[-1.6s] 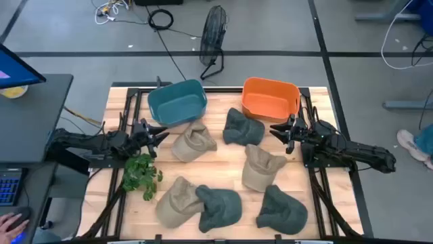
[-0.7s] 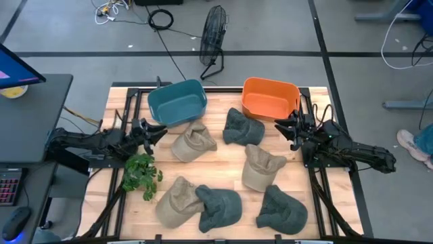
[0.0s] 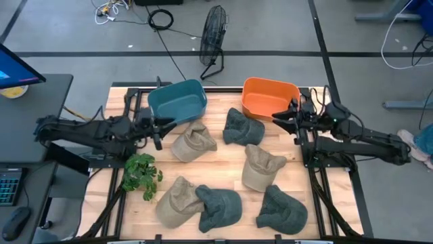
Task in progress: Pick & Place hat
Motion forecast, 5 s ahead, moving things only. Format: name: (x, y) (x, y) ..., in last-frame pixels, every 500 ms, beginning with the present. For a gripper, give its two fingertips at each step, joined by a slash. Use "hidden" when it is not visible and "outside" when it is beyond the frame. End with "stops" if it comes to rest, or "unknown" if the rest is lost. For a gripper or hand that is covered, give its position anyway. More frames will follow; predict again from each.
beige cap: (194, 141) (194, 141) (194, 141) (194, 141) (197, 142) (201, 144) (202, 130) (192, 108) (181, 98) stops
robot's left gripper: (176, 119)/(178, 124) (191, 122)/(195, 131) (199, 127)/(201, 137) (198, 134)/(199, 143) (198, 139)/(198, 143) (200, 143)/(200, 143) (203, 126)/(203, 126) (191, 99)/(191, 99) (181, 91)/(181, 91) (176, 97)/(176, 97) (179, 103)/(179, 105)
robot's right gripper: (271, 120)/(270, 115) (259, 118)/(259, 111) (256, 121)/(257, 111) (257, 125)/(257, 115) stops

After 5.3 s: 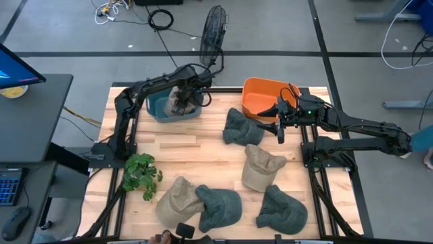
beige cap: (179, 203) (179, 203) (179, 203) (179, 203) (179, 203) (179, 203) (179, 203) (179, 205) (181, 207) (180, 197) (180, 163)
robot's left gripper: (182, 102)/(180, 106) (190, 104)/(189, 111) (193, 141)/(195, 149) (185, 176)/(193, 181) (181, 185)/(190, 188) (162, 176)/(170, 178) (173, 182)/(180, 184) (177, 189)/(185, 191) (182, 192)/(183, 192) (181, 186)/(182, 186) (184, 137)/(184, 138)
robot's right gripper: (257, 125)/(257, 115) (257, 125)/(257, 115) (257, 125)/(257, 115) (257, 126)/(258, 116) (259, 132)/(259, 122) stops

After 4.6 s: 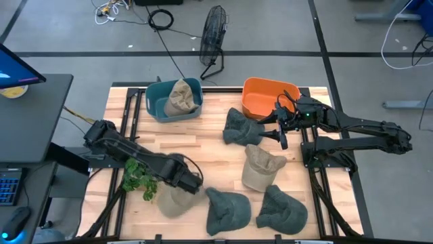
beige cap: (180, 194) (180, 156) (180, 118) (178, 102) (175, 100) (172, 99) (172, 100) (174, 101) (176, 102) stops
robot's left gripper: (177, 179)/(177, 179) (184, 127)/(184, 127) (175, 98)/(175, 98) (168, 81)/(169, 81) (169, 82)/(170, 83) (168, 81)/(169, 81) (169, 86)/(169, 86) (173, 95)/(174, 96) (166, 95)/(172, 99) (184, 105)/(189, 108) (210, 128)/(215, 132)
robot's right gripper: (258, 134)/(257, 123) (258, 134)/(257, 123) (258, 133)/(257, 123) (258, 133)/(257, 123) (258, 132)/(258, 122) (258, 132)/(258, 122) (258, 132)/(258, 122) (258, 132)/(258, 122) (258, 132)/(257, 121) (261, 142)/(257, 131) (264, 159)/(260, 149)

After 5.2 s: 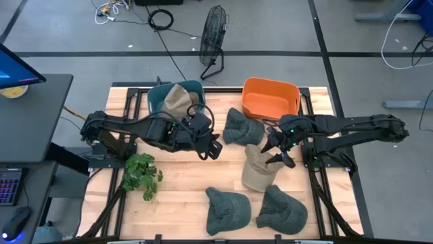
beige cap: (262, 168) (261, 169) (261, 170) (257, 169) (239, 148) (226, 119) (225, 97) (236, 82) (246, 77) (245, 78) (243, 81)
robot's left gripper: (213, 130)/(219, 134) (214, 130)/(219, 134) (214, 130)/(219, 134) (214, 131)/(219, 135) (214, 133)/(219, 137) (212, 130)/(218, 133) (210, 118)/(216, 120) (197, 109)/(203, 111) (180, 90)/(186, 92) (201, 101)/(205, 104) (215, 92)/(217, 95)
robot's right gripper: (266, 163)/(262, 153) (257, 162)/(257, 153) (255, 165)/(257, 158) (256, 164)/(256, 164) (236, 143)/(236, 143) (226, 114)/(226, 114) (228, 94)/(228, 94) (244, 74)/(244, 74) (254, 72)/(254, 72) stops

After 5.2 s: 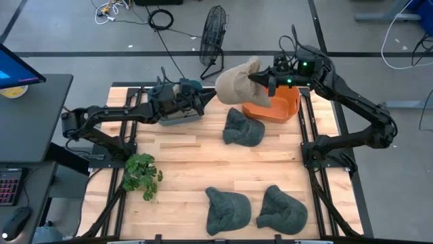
beige cap: (178, 103) (178, 103) (178, 103) (178, 103) (178, 103) (177, 105) (175, 109) stops
beige cap: (242, 83) (234, 87) (229, 89) (225, 91) (194, 87) (181, 96) (181, 102) (182, 102) (180, 103) (178, 106) (176, 108)
robot's left gripper: (214, 90)/(217, 93) (215, 93)/(218, 96) (219, 100)/(219, 101) (215, 100)/(215, 100) (188, 91)/(188, 91) (170, 106)/(171, 106) (176, 111)/(177, 111) (171, 103)/(176, 102) (173, 99)/(176, 99) (175, 112)/(175, 112) (184, 109)/(184, 109)
robot's right gripper: (248, 77)/(248, 77) (243, 79)/(243, 79) (238, 83)/(238, 83) (242, 91)/(245, 87) (247, 96)/(250, 89) (247, 96)/(250, 89) (246, 96)/(250, 90) (246, 100)/(249, 93) stops

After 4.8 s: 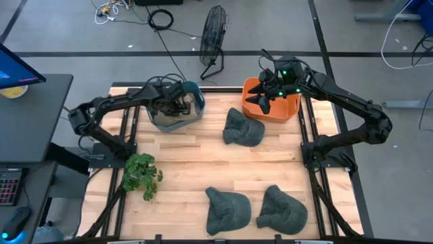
dark green cap: (243, 129) (243, 129) (243, 129) (243, 129) (242, 131) (250, 130) (260, 112) (281, 94) (279, 99) (278, 97) (280, 95)
robot's left gripper: (178, 114)/(178, 114) (193, 108)/(194, 109) (197, 113)/(201, 114) stops
robot's right gripper: (246, 100)/(248, 93) (250, 109)/(252, 101) (246, 131)/(244, 122) (243, 135)/(240, 126) (242, 139)/(239, 132) (247, 136)/(247, 134) (257, 116)/(257, 115) (278, 86)/(278, 86) (273, 91)/(273, 91) (274, 87)/(274, 87) (279, 83)/(279, 83)

